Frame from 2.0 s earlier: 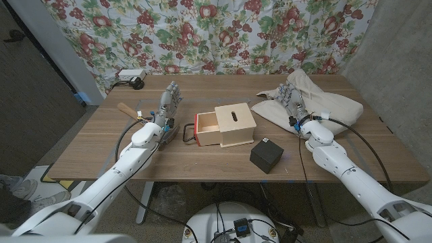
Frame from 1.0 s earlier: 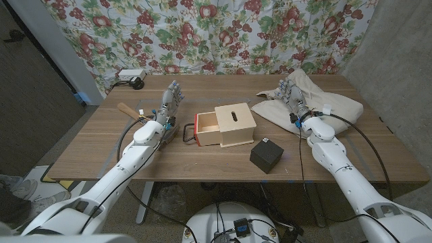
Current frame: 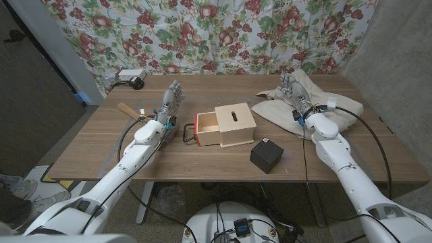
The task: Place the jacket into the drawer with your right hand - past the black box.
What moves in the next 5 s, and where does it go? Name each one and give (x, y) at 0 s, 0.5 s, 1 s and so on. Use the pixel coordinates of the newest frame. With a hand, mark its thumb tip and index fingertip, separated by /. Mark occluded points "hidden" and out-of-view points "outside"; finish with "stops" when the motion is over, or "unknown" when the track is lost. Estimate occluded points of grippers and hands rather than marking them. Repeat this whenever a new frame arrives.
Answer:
right hand: (278, 88)/(282, 76) (280, 85)/(283, 72) (281, 83)/(283, 70) (283, 80)/(284, 68) (284, 76)/(285, 65) (286, 69)/(288, 62) (287, 65)/(290, 60) (288, 63)/(291, 59) (289, 63)/(293, 58) (290, 64)/(294, 58) (292, 65)/(296, 58)

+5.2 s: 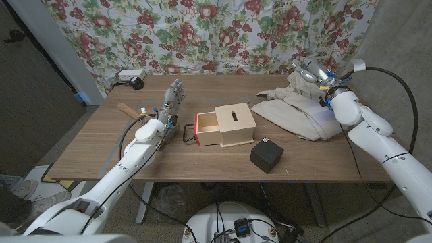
right hand: (293, 65)/(296, 59) (293, 67)/(298, 60) (294, 69)/(300, 61) (295, 71)/(301, 63) (295, 74)/(301, 65) (296, 77)/(303, 66) (296, 79)/(304, 68) (297, 83)/(305, 70) (297, 86)/(306, 73) (295, 89)/(306, 76) (294, 91)/(305, 78)

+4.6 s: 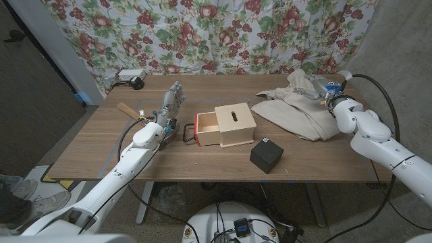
right hand: (294, 90)/(306, 76) (294, 92)/(305, 78) (296, 96)/(305, 82) (296, 98)/(305, 83) (297, 100)/(305, 85) (296, 102)/(305, 87) (296, 104)/(304, 89) (296, 105)/(304, 90) (296, 106)/(303, 92) (296, 108)/(304, 94) (297, 109)/(304, 97)

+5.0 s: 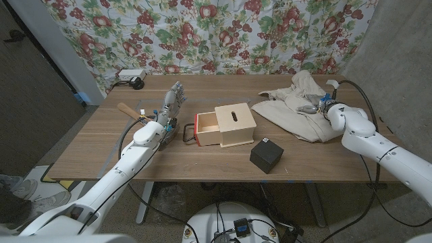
beige jacket: (308, 110) (310, 113) (311, 114) (310, 113) (308, 113) (308, 111) (308, 109) (308, 107) (308, 104) (308, 100) (308, 95)
right hand: (297, 109)/(304, 97) (307, 111)/(308, 100) (310, 111)/(308, 101) (307, 107)/(307, 97) (305, 103)/(305, 94) (305, 99)/(304, 89) (307, 94)/(304, 84) (308, 90)/(304, 80) (307, 86)/(304, 75) (307, 81)/(303, 70) (307, 76)/(303, 65)

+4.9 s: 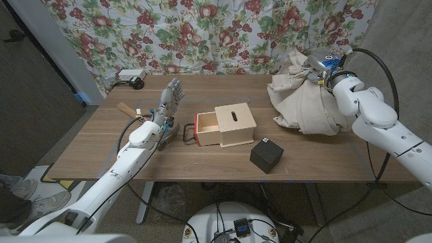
beige jacket: (308, 96) (308, 91) (307, 88) (305, 84) (302, 80) (299, 77) (296, 73) (290, 70) (284, 67) (277, 64) (270, 61)
right hand: (307, 77)/(303, 66) (307, 71)/(303, 61) (306, 67)/(302, 56) (304, 63)/(299, 52) (301, 58)/(295, 47) (297, 53)/(290, 42) (293, 48)/(286, 37) (288, 43)/(280, 32) (282, 39)/(274, 27) (275, 35)/(266, 22) (267, 30)/(259, 17)

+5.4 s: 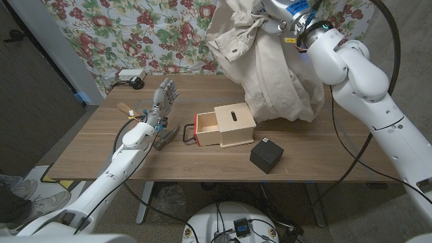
beige jacket: (265, 59) (257, 58) (247, 58) (238, 64) (231, 71) (226, 78) (223, 84) (222, 89) (223, 92) (224, 95) (224, 99)
left hand: (165, 89)/(167, 78) (164, 89)/(166, 78) (163, 90)/(165, 79) (162, 91)/(164, 80) (161, 92)/(163, 80) (160, 93)/(162, 81) (160, 93)/(161, 82) (158, 94)/(159, 82) stops
right hand: (262, 26)/(253, 14) (253, 25)/(244, 11) (243, 26)/(233, 12) (232, 32)/(221, 20) (223, 42)/(211, 31) (216, 51)/(204, 41) (211, 59)/(199, 50) (208, 65)/(195, 57) (206, 69)/(194, 61) (206, 72)/(194, 65) (207, 75)/(194, 69)

